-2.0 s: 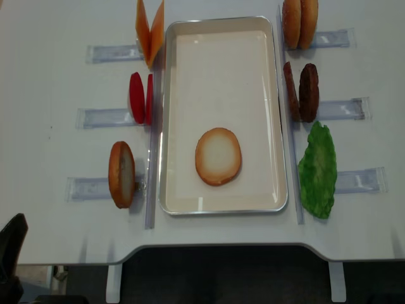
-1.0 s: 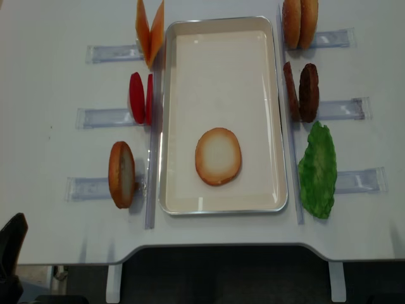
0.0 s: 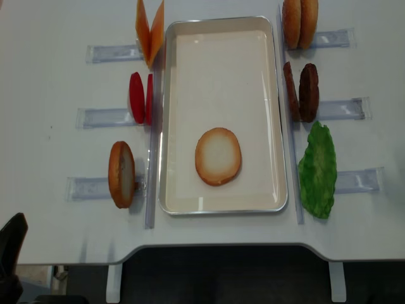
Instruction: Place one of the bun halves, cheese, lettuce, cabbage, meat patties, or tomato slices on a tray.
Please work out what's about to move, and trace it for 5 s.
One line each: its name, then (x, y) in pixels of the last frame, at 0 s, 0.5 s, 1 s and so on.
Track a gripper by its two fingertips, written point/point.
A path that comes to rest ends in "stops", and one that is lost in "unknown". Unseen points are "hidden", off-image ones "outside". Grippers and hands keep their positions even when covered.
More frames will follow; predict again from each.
green lettuce leaf: (322, 164) (322, 164) (322, 164) (322, 164) (322, 164) (322, 164) (322, 164) (320, 165) (321, 165) (318, 164) (303, 157)
right gripper: outside outside (370, 130)/(351, 121) (333, 142)/(317, 128) (325, 145)/(308, 132) (318, 149)/(300, 137) (312, 159)/(298, 145) (315, 157)/(306, 150) (323, 159)/(316, 154) (322, 157)/(315, 152) (308, 143)/(302, 137)

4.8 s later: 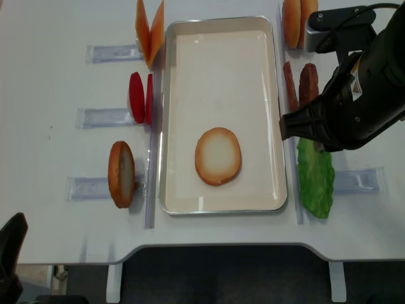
green lettuce leaf: (313, 160) (293, 153) (233, 136) (179, 153) (172, 157) (177, 156) (190, 153) (200, 152) (205, 154) (210, 155) (213, 155)
right gripper: (318, 149)/(311, 144) (298, 136)/(291, 131) (241, 119)/(234, 114) (185, 136)/(179, 130) (177, 142)/(170, 136) (181, 141)/(175, 136) (195, 138)/(189, 133) (207, 137)/(201, 132) (215, 138)/(209, 133) (224, 139)/(218, 134) (227, 141)/(218, 134)

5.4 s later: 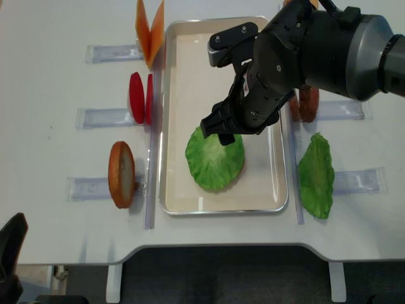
right gripper: (227, 144)/(214, 132) (233, 137)/(220, 125) (232, 109)/(219, 96) (230, 83)/(218, 68) outside outside outside outside outside outside outside

